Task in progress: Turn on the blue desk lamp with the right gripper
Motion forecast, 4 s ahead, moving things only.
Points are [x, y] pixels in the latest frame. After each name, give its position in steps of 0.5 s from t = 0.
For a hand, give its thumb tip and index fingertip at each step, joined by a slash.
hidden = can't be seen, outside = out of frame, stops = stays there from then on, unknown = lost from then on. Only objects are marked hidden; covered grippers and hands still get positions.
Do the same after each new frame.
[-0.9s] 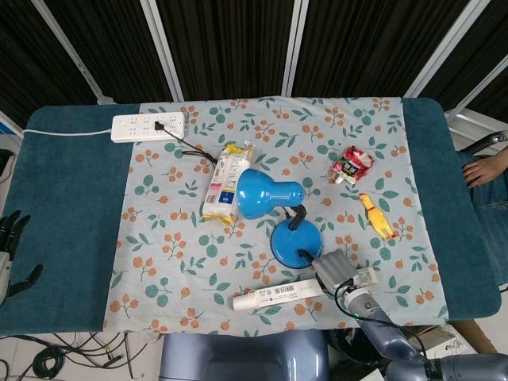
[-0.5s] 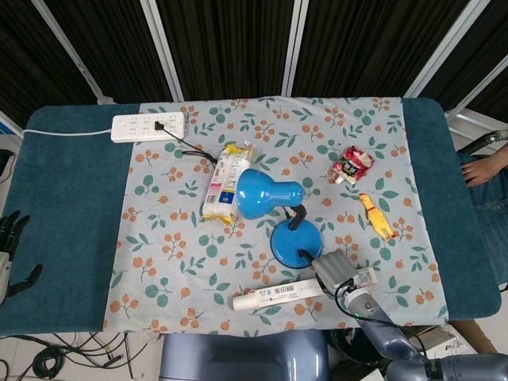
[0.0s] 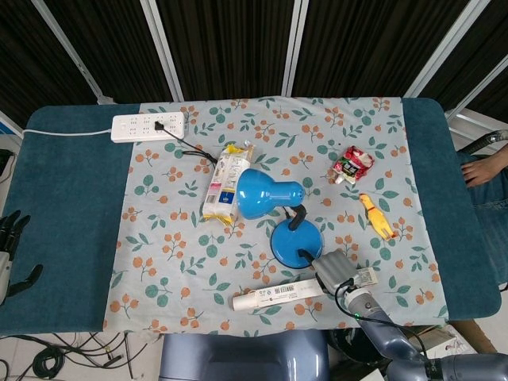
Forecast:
right robot hand: [320, 275]/[299, 252] [320, 275]/[299, 252] [320, 276]/[299, 252] [319, 278]/[299, 253] [318, 279]/[299, 253] [318, 277]/[299, 253] [343, 258]/[327, 228] [409, 262]/[408, 217] [450, 281]/[457, 231]

